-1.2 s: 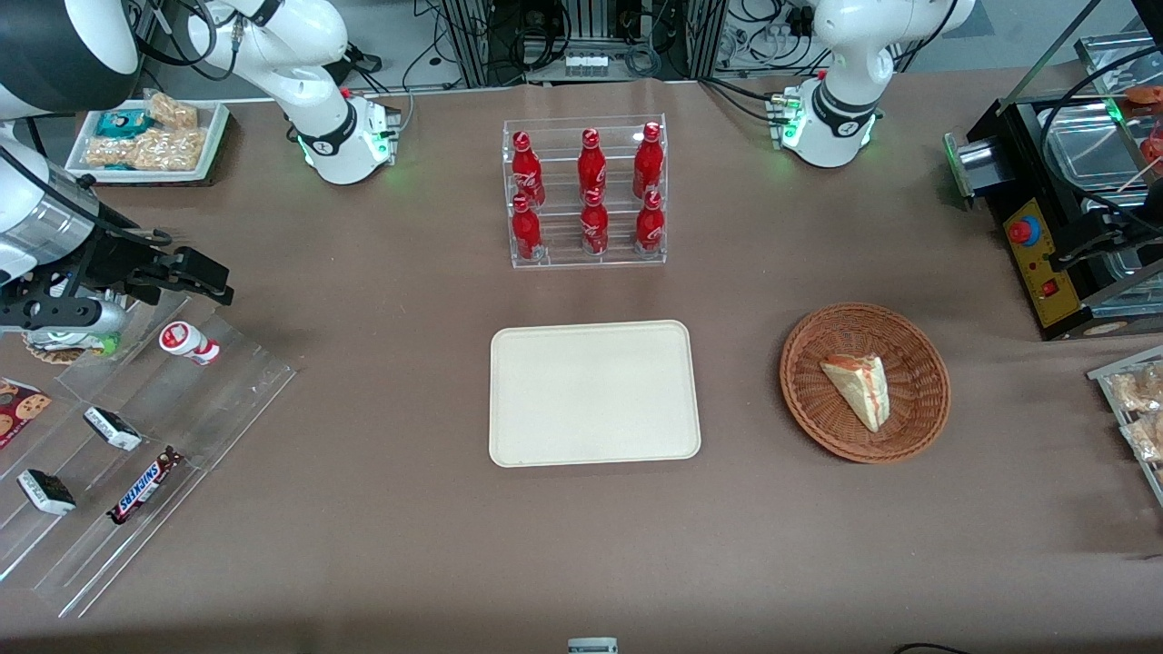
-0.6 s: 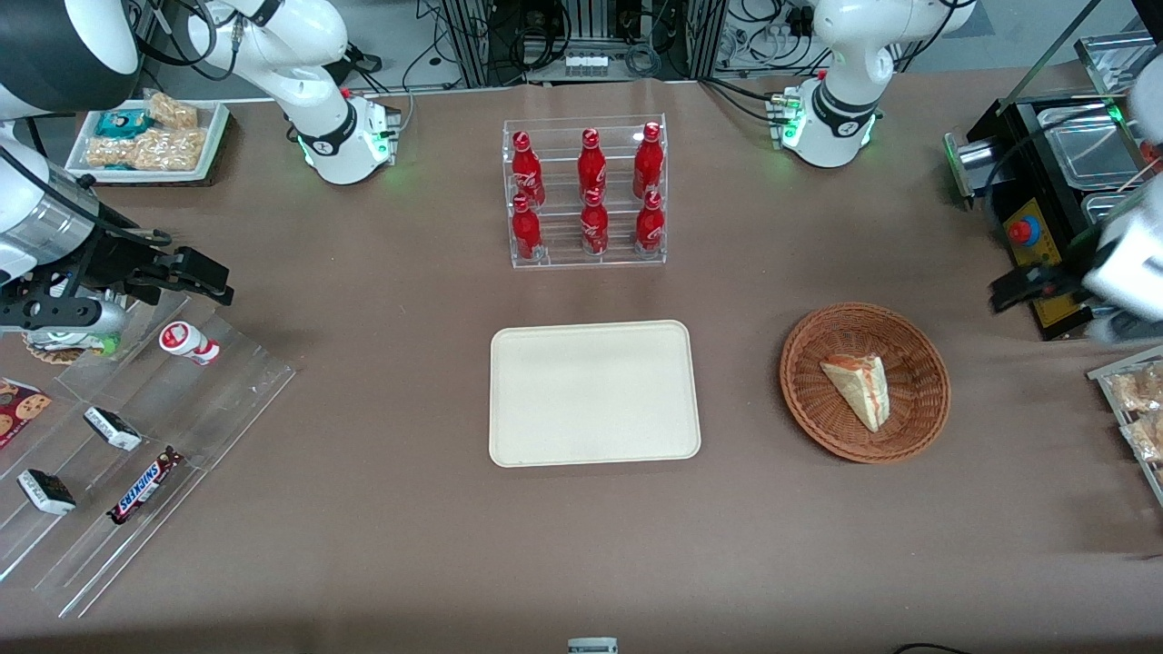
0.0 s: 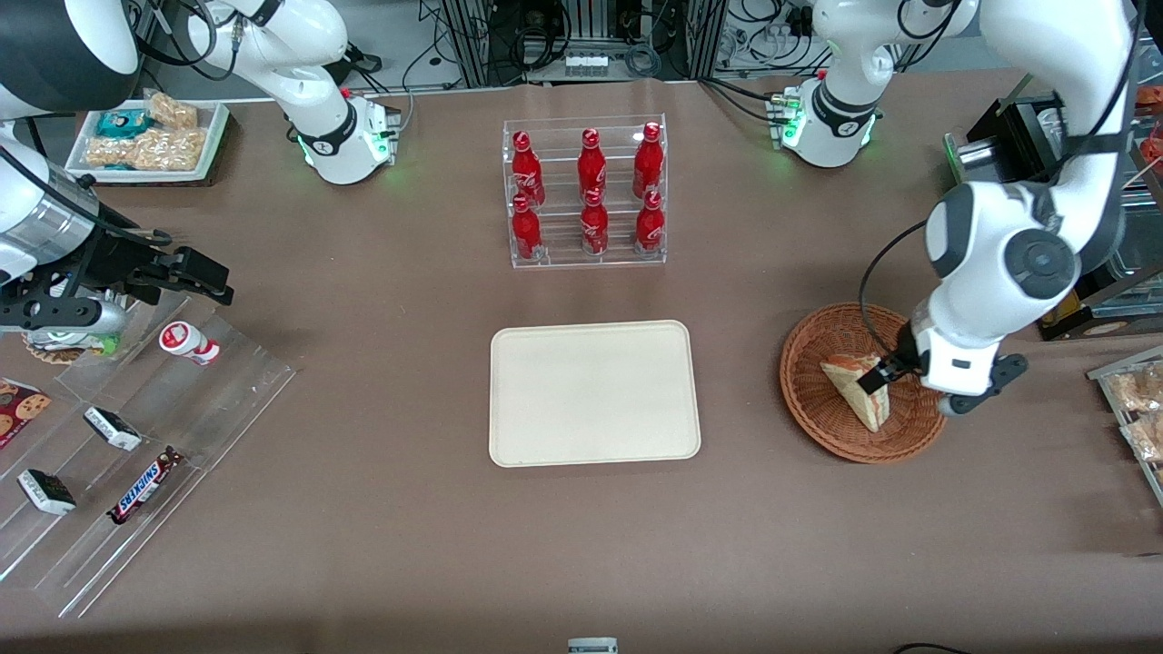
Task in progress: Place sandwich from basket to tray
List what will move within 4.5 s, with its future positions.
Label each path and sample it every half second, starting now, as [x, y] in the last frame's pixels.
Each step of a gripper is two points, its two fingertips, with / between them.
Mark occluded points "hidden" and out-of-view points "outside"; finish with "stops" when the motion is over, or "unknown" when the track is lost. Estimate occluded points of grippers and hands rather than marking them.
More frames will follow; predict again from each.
triangular sandwich: [860, 387] [860, 387] [861, 386] [789, 387] [679, 391] [614, 396] stops
gripper: [866, 386]/[907, 357] [846, 383]/[886, 355] [853, 392]/[874, 377] [849, 369]/[859, 364] [651, 370]/[659, 370] [610, 385]/[621, 386] [598, 396]/[645, 398] [744, 394]/[806, 373] [936, 302]/[1001, 282] [947, 263]/[1013, 251]

